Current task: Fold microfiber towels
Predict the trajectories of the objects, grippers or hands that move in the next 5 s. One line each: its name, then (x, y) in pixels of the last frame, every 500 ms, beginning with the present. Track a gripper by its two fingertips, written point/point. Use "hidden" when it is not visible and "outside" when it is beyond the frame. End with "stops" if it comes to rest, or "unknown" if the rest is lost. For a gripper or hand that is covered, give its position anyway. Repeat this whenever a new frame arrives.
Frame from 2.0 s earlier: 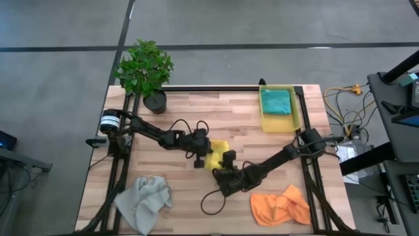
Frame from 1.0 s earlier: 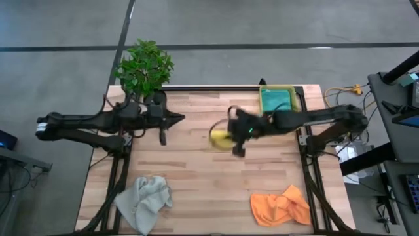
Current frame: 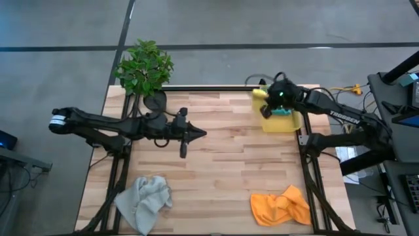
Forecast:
yellow microfiber towel: (261, 100) (253, 92) (252, 95) (259, 95) (265, 95) (269, 97) (272, 98) (274, 99) (278, 100) stops
robot's right gripper: (264, 99)/(265, 99) (260, 90)/(260, 90) (260, 93)/(260, 93) (271, 93)/(272, 93) (277, 97)/(277, 97) (278, 98)/(279, 98) (284, 100)/(284, 100) (282, 100)/(286, 101) (284, 92)/(291, 93) (284, 102)/(284, 102) (283, 107)/(283, 107)

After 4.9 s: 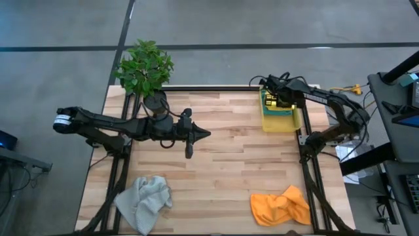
yellow microfiber towel: (279, 100) (279, 101) (279, 101) (279, 101) (279, 101) (278, 102) (276, 104) (266, 107) (265, 107) (265, 107) (254, 104)
teal microfiber towel: (277, 103) (277, 103) (277, 103) (277, 103) (277, 103) (276, 103) (274, 105) (263, 108) (263, 108) (263, 108) (251, 105)
yellow plastic bin: (280, 109) (280, 109) (280, 109) (280, 109) (280, 109) (278, 110) (274, 111) (261, 112) (260, 112) (260, 112) (250, 110)
robot's right gripper: (283, 104)/(283, 104) (285, 105)/(285, 105) (286, 108)/(286, 108) (281, 109)/(281, 109) (284, 100)/(284, 100) (272, 110)/(272, 110) (258, 110)/(258, 110) (244, 102)/(244, 102) (240, 99)/(243, 100) (238, 107)/(241, 108) (232, 110)/(232, 110)

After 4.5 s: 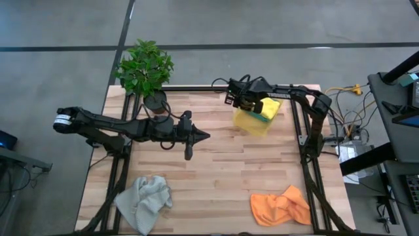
yellow microfiber towel: (265, 107) (254, 104) (242, 101) (235, 99) stops
teal microfiber towel: (263, 108) (251, 105) (240, 103) (233, 101) stops
yellow plastic bin: (260, 112) (250, 110) (240, 109) (234, 107) stops
orange microfiber towel: (280, 207) (280, 207) (280, 207) (280, 207) (280, 207) (280, 207) (280, 207) (280, 207) (280, 207) (269, 190) (257, 172)
robot's left gripper: (210, 135)/(210, 135) (210, 136)/(210, 136) (210, 136)/(210, 136) (210, 137)/(210, 137) (210, 137)/(210, 137) (209, 138)/(209, 138) (207, 142)/(207, 142) (206, 144)/(206, 144) (206, 144)/(206, 144) (206, 145)/(206, 145) (215, 144)/(215, 145)
robot's right gripper: (238, 107)/(241, 108) (232, 110)/(232, 110) (221, 114)/(221, 114) (217, 111)/(217, 111) (214, 109)/(218, 109) (223, 107)/(227, 104) (263, 153)/(264, 148) (287, 188)/(288, 181) (288, 202)/(290, 194) (292, 197)/(292, 196) (263, 166)/(263, 166)

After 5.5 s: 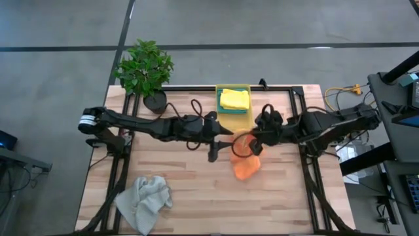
orange microfiber towel: (245, 155) (242, 150) (238, 148) (235, 147) (232, 146) (227, 147) (224, 147) (225, 146) (229, 151) (233, 162) (244, 188)
robot's left gripper: (233, 133)/(234, 142) (233, 121)/(236, 130) (232, 120)/(236, 129) (225, 120)/(228, 124) (225, 121)/(225, 121) (225, 123)/(225, 123) (222, 123)/(222, 123) (220, 124)/(220, 124) (214, 134)/(214, 134) (206, 160)/(206, 160) (211, 203)/(211, 203)
robot's right gripper: (249, 131)/(249, 131) (243, 120)/(243, 120) (231, 124)/(231, 123) (231, 124)/(231, 124) (235, 126)/(235, 126) (229, 130)/(229, 128) (234, 136)/(235, 135) (239, 138)/(239, 138) (252, 141)/(252, 141) (260, 160)/(260, 160) (278, 197)/(278, 197)

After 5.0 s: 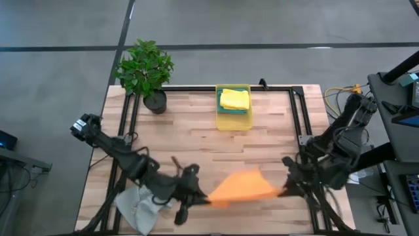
orange microfiber towel: (244, 188) (242, 216) (236, 201) (236, 192) (236, 182) (235, 175) (233, 173) stops
robot's left gripper: (211, 203)/(211, 203) (212, 198)/(212, 198) (212, 171)/(212, 171) (210, 162)/(210, 162) (210, 147)/(210, 147) (213, 136)/(213, 136) (209, 131)/(211, 138) (203, 175)/(201, 182) (203, 198)/(200, 206) (211, 208)/(208, 215) (205, 204)/(203, 211)
robot's right gripper: (278, 197)/(278, 197) (281, 202)/(281, 201) (265, 174)/(265, 174) (258, 158)/(258, 158) (258, 146)/(258, 146) (258, 142)/(258, 142) (255, 142)/(258, 139) (258, 175)/(258, 170) (263, 195)/(263, 190) (265, 202)/(264, 198) (265, 209)/(264, 205)

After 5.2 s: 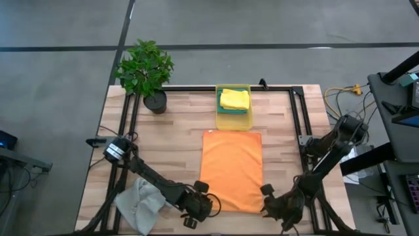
orange microfiber towel: (231, 172) (230, 174) (233, 189) (234, 180) (234, 178) (233, 176) (233, 175) (233, 173) (232, 171) stops
robot's left gripper: (204, 204)/(203, 210) (203, 206)/(203, 207) (203, 228)/(203, 228) (207, 205)/(207, 205) (208, 190)/(208, 190) (209, 178)/(209, 178) (209, 163)/(209, 163) (207, 162)/(207, 162) (208, 156)/(208, 156) (208, 151)/(208, 152) (210, 142)/(210, 148)
robot's right gripper: (262, 216)/(260, 213) (260, 214)/(259, 211) (270, 226)/(270, 226) (270, 196)/(270, 196) (266, 185)/(266, 185) (262, 177)/(262, 177) (259, 168)/(259, 168) (259, 161)/(259, 160) (261, 159)/(261, 159) (261, 158)/(262, 157) (252, 159)/(254, 156)

